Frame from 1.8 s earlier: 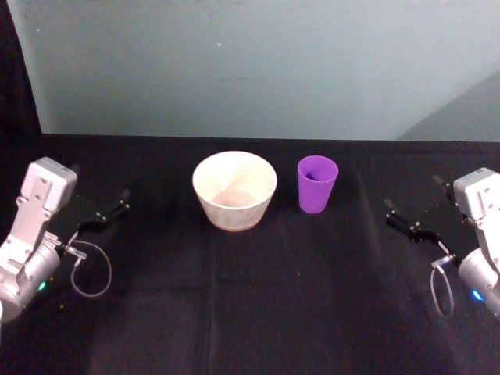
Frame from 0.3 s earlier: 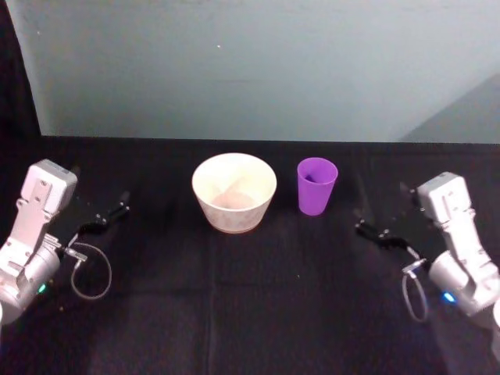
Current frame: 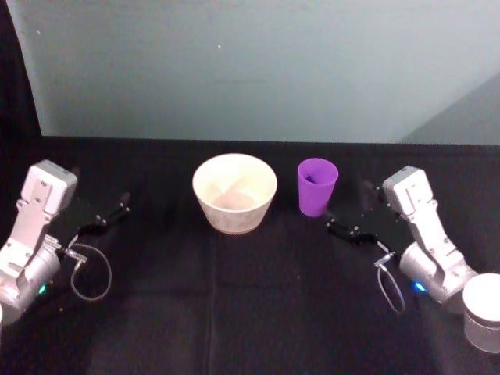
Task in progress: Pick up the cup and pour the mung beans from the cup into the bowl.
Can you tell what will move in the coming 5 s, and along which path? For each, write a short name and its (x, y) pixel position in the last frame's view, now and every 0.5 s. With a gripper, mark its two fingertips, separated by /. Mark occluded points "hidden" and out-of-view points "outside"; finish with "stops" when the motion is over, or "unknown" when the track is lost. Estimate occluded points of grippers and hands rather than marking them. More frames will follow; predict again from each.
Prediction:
purple cup: (316, 184) (316, 184) (316, 184) (316, 184) (317, 168) (317, 154) (316, 147) (316, 147) (308, 142) (287, 141) (267, 144)
robot's right gripper: (326, 208)/(364, 181) (302, 195)/(338, 169) (293, 184)/(329, 161) (291, 181)/(324, 162) (294, 172)/(321, 155) (294, 148)/(323, 130) (294, 146)/(322, 127) (293, 147)/(322, 128) (288, 147)/(314, 121) (266, 136)/(286, 105) (249, 157)/(263, 124)

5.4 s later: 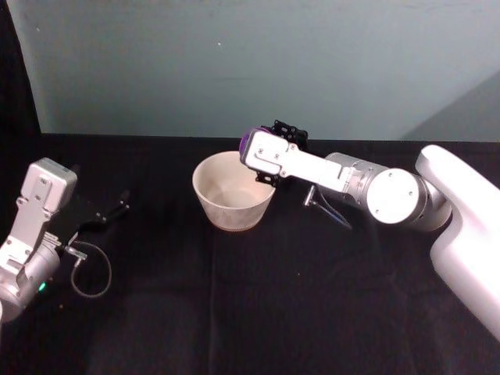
robot's right gripper: (250, 164)/(261, 129) (255, 161)/(262, 126) (258, 159)/(262, 124) (256, 158)/(257, 124) (254, 161)/(253, 127) (252, 164)/(248, 130) (253, 165)/(247, 132) (254, 166)/(246, 133) (252, 167)/(243, 134) stops

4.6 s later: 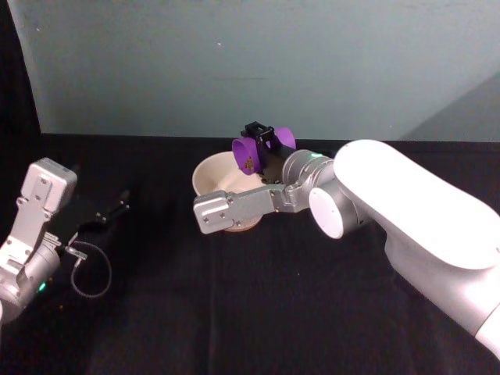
green mung beans: (249, 164) (248, 166) (245, 169) (241, 175) (238, 182) (236, 188) (235, 190) (234, 192) (234, 194) stops
robot's right gripper: (253, 166)/(242, 134) (252, 168)/(241, 136) (252, 169)/(239, 138) (252, 169)/(240, 138) (252, 169)/(240, 138) (251, 169)/(239, 138) (251, 169)/(238, 138) (251, 169)/(238, 138) (256, 165)/(239, 137) (262, 160)/(235, 140) (261, 157)/(232, 140)

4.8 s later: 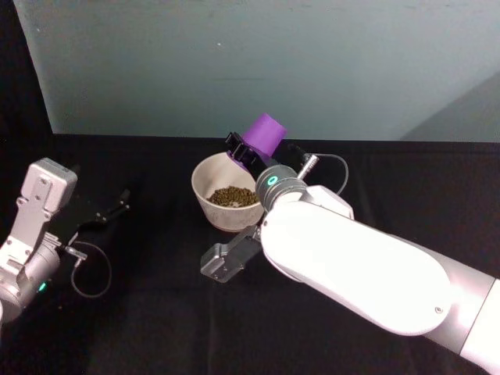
purple cup: (258, 145) (277, 150) (297, 155) (316, 161) (316, 161) (321, 164) (328, 169) (325, 175) (321, 180) (316, 184) (314, 184)
robot's right gripper: (260, 158)/(232, 141) (267, 149)/(243, 126) (296, 161)/(304, 126) (299, 169)/(317, 137) (299, 168)/(317, 136) (304, 169)/(328, 140) (305, 166)/(333, 147) (305, 168)/(331, 152) (300, 174)/(326, 159) (296, 180)/(321, 164) (294, 180)/(319, 164)

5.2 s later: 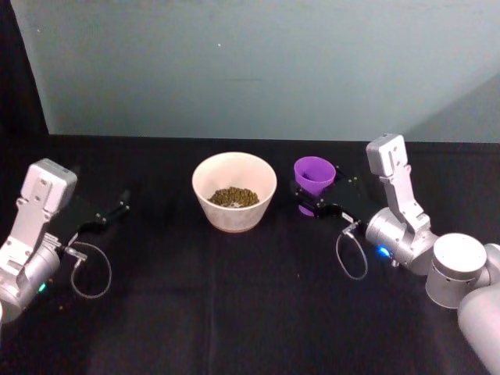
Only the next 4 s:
robot's right gripper: (292, 181)/(317, 164) (288, 182)/(320, 160) (293, 155)/(330, 134) (340, 138)/(383, 126) (353, 158)/(395, 149) (348, 165)/(389, 156) stops

